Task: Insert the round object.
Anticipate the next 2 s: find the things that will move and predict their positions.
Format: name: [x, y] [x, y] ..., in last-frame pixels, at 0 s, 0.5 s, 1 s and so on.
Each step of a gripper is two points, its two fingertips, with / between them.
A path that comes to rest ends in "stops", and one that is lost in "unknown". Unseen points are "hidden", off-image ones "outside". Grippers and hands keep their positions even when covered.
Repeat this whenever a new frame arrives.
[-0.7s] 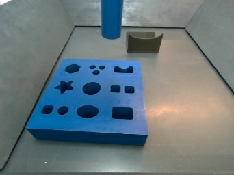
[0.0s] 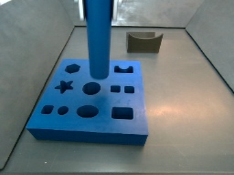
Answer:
blue cylinder peg: [99, 38] [94, 50] [90, 61] [90, 67] [91, 71]
robot gripper: [83, 20]/[114, 20] [80, 37]/[108, 38] [77, 53]/[102, 56] [78, 58]/[102, 61] [79, 62]/[102, 65]

